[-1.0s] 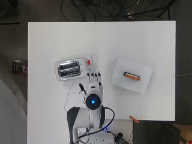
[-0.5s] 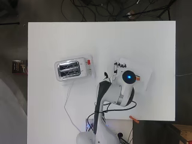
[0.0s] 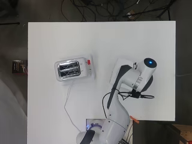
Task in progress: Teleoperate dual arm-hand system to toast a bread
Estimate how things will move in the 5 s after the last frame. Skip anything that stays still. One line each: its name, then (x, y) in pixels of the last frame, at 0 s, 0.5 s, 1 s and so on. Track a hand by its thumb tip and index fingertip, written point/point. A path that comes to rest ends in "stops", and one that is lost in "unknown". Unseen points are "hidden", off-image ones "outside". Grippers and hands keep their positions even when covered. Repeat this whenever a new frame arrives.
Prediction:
slice of bread: hidden hidden hidden hidden (108, 62) (76, 67) hidden hidden (68, 67) stops
five-fingered robot hand: (126, 76)/(134, 66) (130, 78)/(132, 73) (125, 74)/(127, 68) (120, 69)/(122, 64) (110, 66)/(111, 61) (77, 69)/(77, 64) (63, 69)/(61, 60) (68, 66)/(68, 53) (76, 62)/(83, 46) (90, 57)/(101, 46) (89, 56)/(98, 53)

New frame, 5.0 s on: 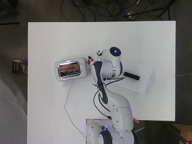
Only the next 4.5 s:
five-fingered robot hand: (89, 56)/(98, 53) (92, 54)/(98, 55) (91, 58)/(98, 57) (91, 61)/(98, 58) (92, 61)/(101, 58) (90, 62)/(98, 57) (89, 62)/(96, 57) (89, 62)/(97, 59) (89, 61)/(96, 56) (85, 56)/(95, 47)

